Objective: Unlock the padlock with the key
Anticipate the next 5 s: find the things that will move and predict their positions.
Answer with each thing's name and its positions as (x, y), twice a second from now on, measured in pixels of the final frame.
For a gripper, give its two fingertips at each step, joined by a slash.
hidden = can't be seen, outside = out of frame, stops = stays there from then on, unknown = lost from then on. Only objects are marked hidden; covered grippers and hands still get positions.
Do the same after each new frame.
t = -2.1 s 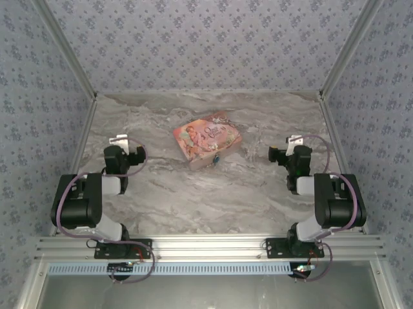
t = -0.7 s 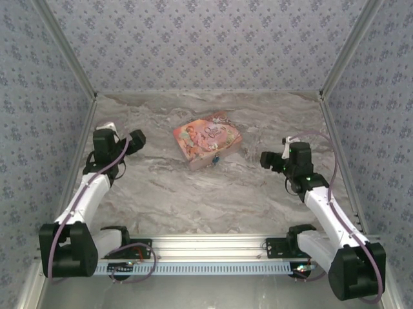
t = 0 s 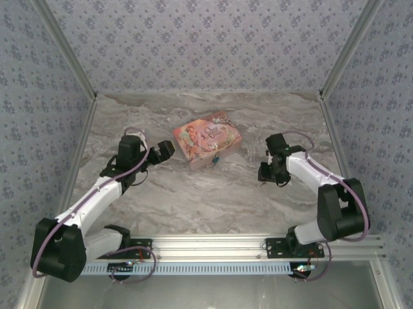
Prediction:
small metal key: (263, 184) (263, 184) (262, 183) (258, 168) (261, 152) (257, 149) (254, 148) (250, 148) (243, 144) (232, 144) (228, 151)
robot's left gripper: (154, 154)/(171, 146) (153, 153)/(170, 146) (153, 154)/(170, 146) (175, 144)/(192, 142) (224, 141)/(234, 147) (244, 147)/(251, 153) (248, 148)/(253, 151) (250, 148)/(250, 148) (239, 141)/(239, 141) (224, 141)/(224, 141) (224, 147)/(224, 147)
robot's right gripper: (262, 179)/(271, 180) (261, 182)/(266, 183) (264, 181)/(264, 181) (258, 168)/(258, 169) (264, 154)/(264, 155) (261, 152)/(261, 152) (252, 150)/(252, 151) (252, 150)/(252, 150) (248, 149)/(250, 153) (247, 153)/(252, 150) (232, 156)/(236, 152)

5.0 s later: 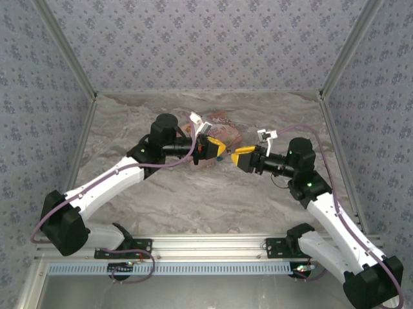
pink illustrated box: (208, 140) (208, 140) (208, 140) (208, 140) (208, 140) (208, 140) (209, 140) (212, 142) (222, 154) (224, 160) (223, 160)
small blue padlock: (219, 158) (216, 160) (219, 158) (218, 158) (219, 158) (217, 159) (217, 159) (219, 160) (217, 172) (211, 179) (210, 181)
small metal key: (228, 151) (228, 151) (226, 149) (237, 152) (251, 159) (262, 168) (271, 174) (272, 174) (275, 174) (276, 174) (264, 171)
robot's left gripper: (224, 147)/(224, 147) (225, 148)/(225, 148) (224, 147)/(224, 147) (215, 136)/(223, 145) (192, 112)/(213, 113) (209, 110)/(229, 111) (215, 117)/(235, 119) (223, 119)/(240, 123) (247, 140)/(257, 150) (246, 147)/(254, 158) (208, 146)/(221, 158)
robot's right gripper: (232, 156)/(236, 152) (228, 154)/(231, 152) (228, 153)/(228, 152) (234, 153)/(234, 153) (261, 171)/(261, 171) (269, 180)/(270, 180) (270, 180)/(270, 180) (272, 181)/(272, 181) (274, 181)/(275, 181) (276, 181)/(277, 182) (265, 178)/(265, 178)

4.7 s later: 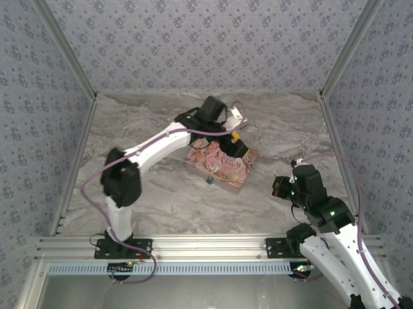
pink illustrated box: (223, 160) (223, 160) (223, 160) (223, 159) (223, 158) (223, 157) (223, 156) (224, 156) (226, 155) (228, 153) (229, 152)
small blue padlock: (209, 180) (211, 182) (210, 180) (212, 180) (211, 178) (211, 176) (212, 176) (214, 176) (217, 174) (219, 173) (220, 172)
small metal key: (276, 174) (257, 168) (247, 162) (242, 158) (241, 157) (240, 156) (240, 156) (240, 156) (240, 157) (238, 166) (236, 174)
robot's left gripper: (238, 139)/(248, 151) (195, 163)/(210, 174) (198, 180)/(211, 185) (204, 176)/(213, 180) (203, 171)/(211, 174) (202, 175)/(209, 177) (207, 174)/(214, 178) (212, 175)/(218, 178) (214, 174)/(218, 176) (215, 172)/(217, 173) (216, 172)/(219, 171)
robot's right gripper: (275, 181)/(276, 181) (255, 175)/(256, 175) (242, 170)/(243, 170) (238, 164)/(238, 164) stops

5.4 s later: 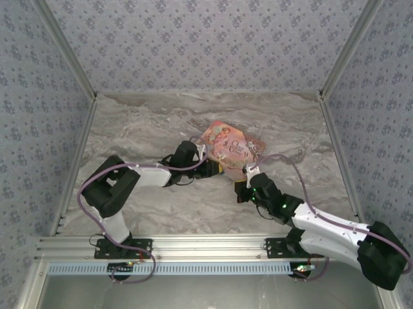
small metal key: (235, 180) (232, 177) (230, 176) (228, 174) stops
robot's right gripper: (236, 183)/(236, 183) (233, 180)/(234, 180) (233, 181)/(233, 181) (231, 178)/(231, 178) stops

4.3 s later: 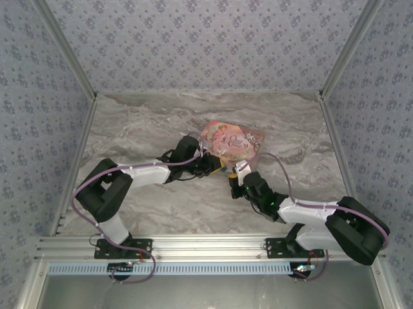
robot's right gripper: (230, 176)/(231, 176) (231, 175)/(231, 175) (230, 176)/(231, 175) (231, 174)/(231, 174) (231, 174)/(231, 173) (230, 172)/(231, 172) (231, 170)/(231, 170) stops

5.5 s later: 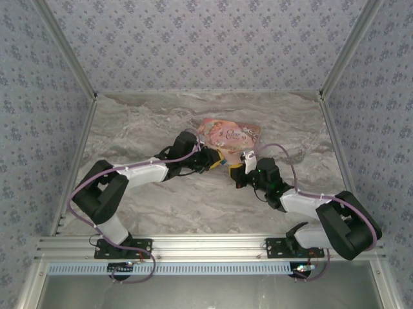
pink illustrated box: (228, 139) (229, 137) (230, 136) (230, 136) (230, 136) (229, 138) (225, 144) (223, 147) stops
small blue padlock: (223, 162) (227, 159) (227, 157) (228, 157) (226, 157) (226, 158) (216, 164) (210, 168) hidden (210, 168) (211, 169)
small metal key: (228, 165) (229, 163) (233, 165) (251, 167) (273, 165) hidden hidden hidden (256, 160) (236, 152) (235, 149)
robot's left gripper: (220, 162)/(222, 160) (225, 168)/(226, 166) (224, 167)/(225, 165) (194, 148)/(208, 141) (233, 137)/(248, 135) (252, 136)/(267, 140) (241, 152)/(255, 157) (225, 156)/(240, 162) (191, 162)/(209, 172) (190, 170)/(204, 178) (197, 171)/(209, 179)
robot's right gripper: (229, 168)/(229, 168) (229, 166)/(230, 166) (231, 167)/(231, 167) (251, 171)/(251, 171) (280, 170)/(281, 170) (290, 176)/(290, 176) (291, 176)/(291, 177) (277, 171)/(277, 171) (254, 167)/(254, 167) (233, 156)/(233, 156) (233, 155)/(233, 155)

